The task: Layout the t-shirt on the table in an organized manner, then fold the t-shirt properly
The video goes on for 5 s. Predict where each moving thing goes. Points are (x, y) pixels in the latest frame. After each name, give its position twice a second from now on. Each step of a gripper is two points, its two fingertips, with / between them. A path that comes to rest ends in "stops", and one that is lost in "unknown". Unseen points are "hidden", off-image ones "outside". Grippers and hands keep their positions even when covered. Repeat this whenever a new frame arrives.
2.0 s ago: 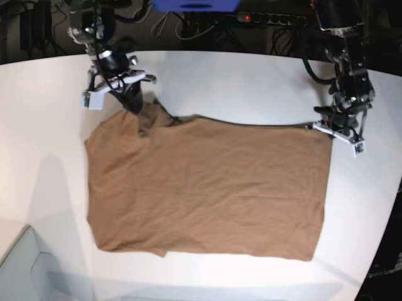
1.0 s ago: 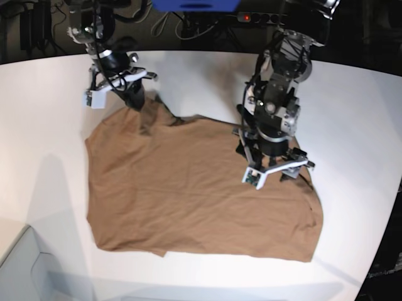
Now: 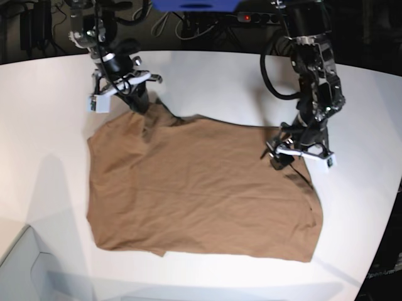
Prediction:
brown t-shirt: (201, 187) (200, 188) (200, 188) (202, 186) (209, 178) (216, 170) (221, 163) stops
robot's left gripper: (295, 157)/(275, 169) (276, 157)/(255, 167) (267, 164)/(255, 170) (264, 166)/(261, 167) (316, 157)/(315, 157) (363, 106)/(362, 107) (367, 100)/(362, 104) (384, 91)/(370, 106) (380, 88)/(367, 104) (365, 99)/(350, 112) (362, 101)/(355, 108)
robot's right gripper: (145, 112)/(145, 112) (145, 115)/(145, 115) (146, 112)/(146, 112) (146, 112)/(145, 112) (143, 112)/(142, 112) (145, 108)/(144, 108) (144, 84)/(143, 84) (121, 75)/(107, 70) (134, 76)/(120, 71) (134, 76)/(120, 71) (145, 75)/(131, 71)

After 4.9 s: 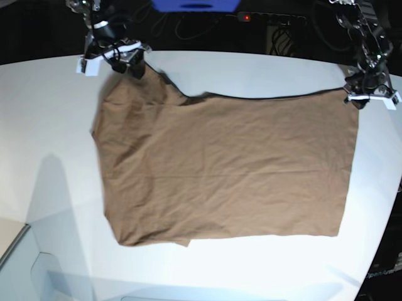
brown t-shirt: (220, 162) (220, 162) (221, 162) (221, 162) (222, 162) (222, 163) (222, 163) (222, 163) (223, 166) (224, 170) (225, 178)
robot's left gripper: (363, 99)/(355, 107) (358, 105)/(358, 105) (358, 105)/(358, 105) (362, 105)/(362, 106) (367, 130)/(367, 130) (364, 127)/(364, 127) (375, 101)/(358, 115) (361, 96)/(348, 106) (353, 100)/(353, 101) (361, 129)/(361, 129) (364, 155)/(363, 156)
robot's right gripper: (140, 75)/(126, 71) (151, 70)/(137, 65) (148, 68)/(146, 68) (140, 87)/(140, 87) (139, 115)/(138, 114) (142, 130)/(141, 130) (143, 129)/(142, 129) (143, 129)/(142, 129) (143, 130)/(142, 130) (141, 147)/(140, 147) (137, 156)/(137, 156)

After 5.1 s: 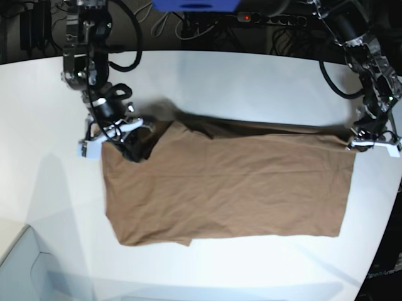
brown t-shirt: (225, 180) (224, 181) (224, 181) (224, 181) (224, 181) (224, 181) (224, 181) (224, 181) (224, 180) (222, 177) (219, 162)
robot's left gripper: (361, 152)/(361, 153) (358, 156)/(358, 157) (358, 160)/(353, 165) (367, 151)/(353, 164) (371, 144)/(359, 158) (364, 144)/(353, 158) (358, 148)/(346, 161) (357, 146)/(345, 159) (357, 145)/(345, 158) (351, 148)/(350, 149) (353, 130)/(352, 130)
robot's right gripper: (138, 160)/(137, 159) (136, 170)/(135, 170) (137, 172)/(136, 172) (140, 174)/(130, 172) (118, 161)/(107, 158) (118, 137)/(105, 132) (118, 135)/(105, 129) (103, 134)/(90, 129) (122, 126)/(109, 122) (117, 124)/(116, 124) (111, 106)/(109, 106)

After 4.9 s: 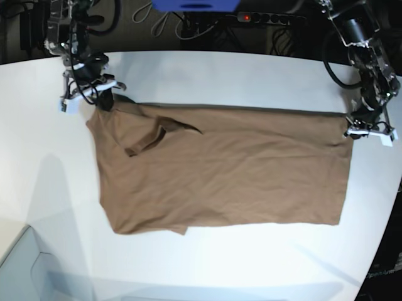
brown t-shirt: (219, 166) (220, 147) (223, 134) (223, 131) stops
robot's left gripper: (352, 134)/(351, 135) (357, 118)/(357, 118) (362, 107)/(361, 107) (362, 103)/(360, 105) (378, 93)/(366, 105) (398, 145)/(387, 160) (372, 196)/(349, 208) (352, 195)/(328, 203) (349, 196)/(337, 200) (343, 193)/(342, 193) (342, 194)/(341, 194)
robot's right gripper: (110, 111)/(109, 111) (111, 85)/(109, 85) (113, 70)/(111, 70) (116, 64)/(114, 64) (89, 71)/(78, 64) (76, 146)/(61, 139) (108, 191)/(92, 182) (107, 187)/(92, 179) (106, 189)/(91, 180) (101, 188)/(86, 180) (123, 209)/(106, 202)

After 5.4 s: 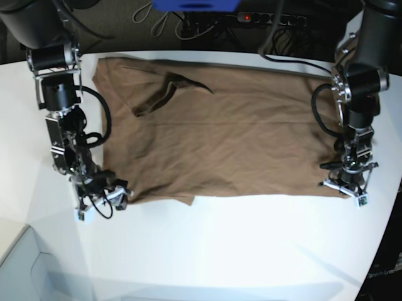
brown t-shirt: (225, 131) (226, 131) (226, 131) (226, 130) (225, 126) (226, 115) (228, 109) (228, 107) (229, 106) stops
robot's left gripper: (342, 194)/(341, 194) (339, 195)/(338, 195) (340, 197)/(339, 197) (346, 200)/(345, 201) (354, 193)/(353, 193) (363, 175)/(362, 175) (368, 160)/(367, 161) (364, 155)/(364, 156) (360, 138)/(359, 138) (358, 131)/(358, 132) (361, 133)/(361, 134)
robot's right gripper: (124, 208)/(107, 204) (126, 201)/(115, 198) (124, 206)/(123, 206) (113, 199)/(112, 199) (103, 187)/(102, 186) (101, 157)/(100, 157) (104, 140)/(103, 140) (105, 131)/(104, 131) (115, 128)/(114, 128) (118, 119)/(117, 119) (117, 118)/(116, 118)

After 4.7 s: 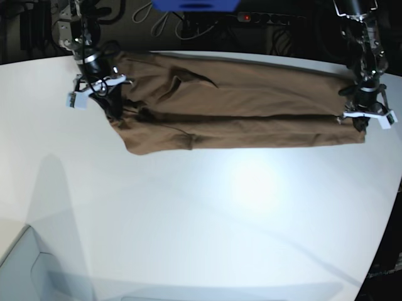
brown t-shirt: (231, 104) (231, 104) (231, 103) (231, 103) (232, 101) (233, 98) (234, 96) (228, 100) stops
robot's right gripper: (118, 119)/(117, 118) (122, 111)/(112, 109) (119, 133)/(104, 132) (142, 155)/(126, 155) (139, 148)/(137, 148) (141, 136)/(140, 136) (134, 122)/(132, 122) (130, 158)/(128, 158) (134, 145)/(133, 145) (140, 141)/(130, 141) (135, 157)/(123, 156)

